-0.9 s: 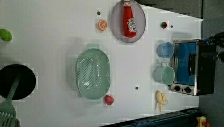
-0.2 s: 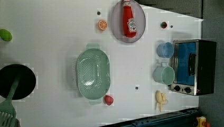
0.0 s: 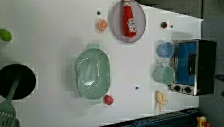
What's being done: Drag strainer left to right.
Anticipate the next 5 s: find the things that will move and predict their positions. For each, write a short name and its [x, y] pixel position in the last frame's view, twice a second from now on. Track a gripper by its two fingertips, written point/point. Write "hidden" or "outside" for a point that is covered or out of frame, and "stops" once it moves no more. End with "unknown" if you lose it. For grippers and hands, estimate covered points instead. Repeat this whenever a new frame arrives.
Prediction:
green oval strainer: [92, 74] [92, 74] [92, 74] [92, 74] [92, 74] [97, 73] [103, 72] [114, 71] [125, 70] [136, 69] [145, 69]
black two-finger gripper: [215, 76]/[221, 93] [136, 86]/[148, 101] [106, 75]/[114, 93] [96, 70]/[101, 88] [93, 68]/[96, 85] [99, 66]/[101, 83] [107, 65]/[108, 82] [118, 63]/[119, 79] [129, 63]/[129, 77] [138, 62]/[139, 76] [146, 63]/[146, 77]

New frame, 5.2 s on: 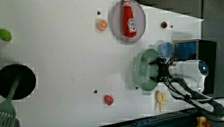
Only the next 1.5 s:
black two-finger gripper: [148, 63]/[149, 78] [152, 61]/[155, 76] [170, 62]/[176, 78] outside

